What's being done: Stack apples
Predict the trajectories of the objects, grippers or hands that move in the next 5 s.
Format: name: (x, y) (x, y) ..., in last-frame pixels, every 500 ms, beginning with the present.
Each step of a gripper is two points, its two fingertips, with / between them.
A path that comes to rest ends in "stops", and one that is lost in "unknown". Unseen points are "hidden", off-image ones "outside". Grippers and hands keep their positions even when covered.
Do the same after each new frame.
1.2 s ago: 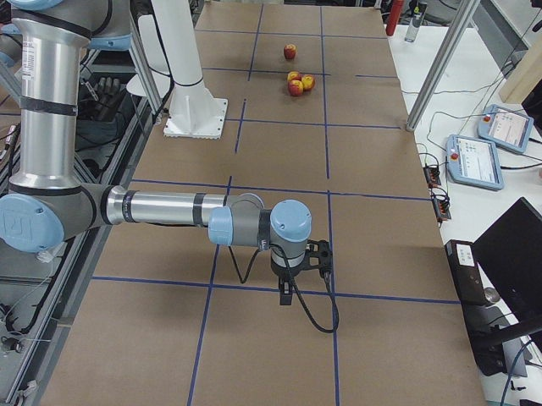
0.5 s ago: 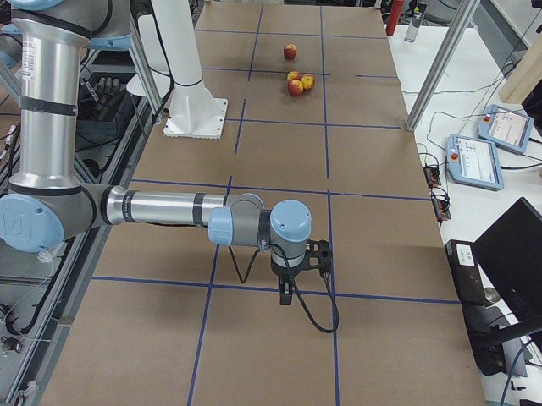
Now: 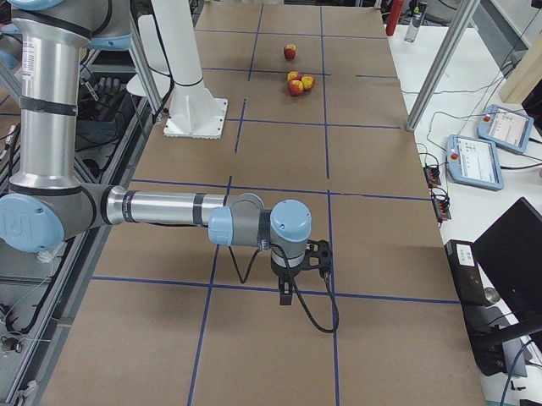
red apple: (290, 52) (290, 52) (290, 52) (290, 52) (290, 52) (290, 52) (291, 52) (293, 52) (295, 55) (298, 61) (301, 67)
right gripper: outside outside (299, 41)/(297, 35) (296, 45)/(295, 39) (293, 51)/(292, 45) (290, 55)/(290, 49) (291, 54)/(291, 49) (293, 54)/(293, 48) (296, 57)/(295, 52) (299, 64)/(297, 59) (303, 71)/(299, 65)

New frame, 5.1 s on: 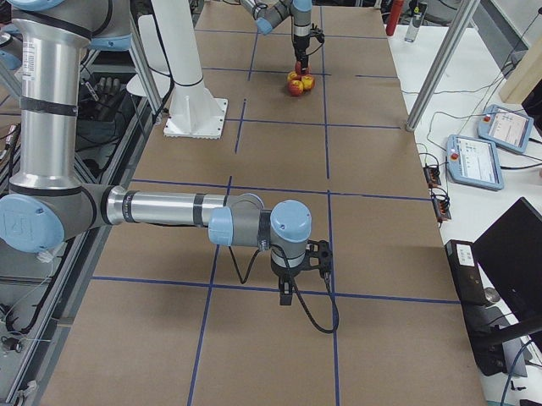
right gripper: (304, 72)/(300, 67) (303, 73)/(299, 68) (302, 75)/(297, 70) (303, 72)/(299, 67) (309, 61)/(305, 55) (315, 49)/(312, 43) outside outside outside outside outside

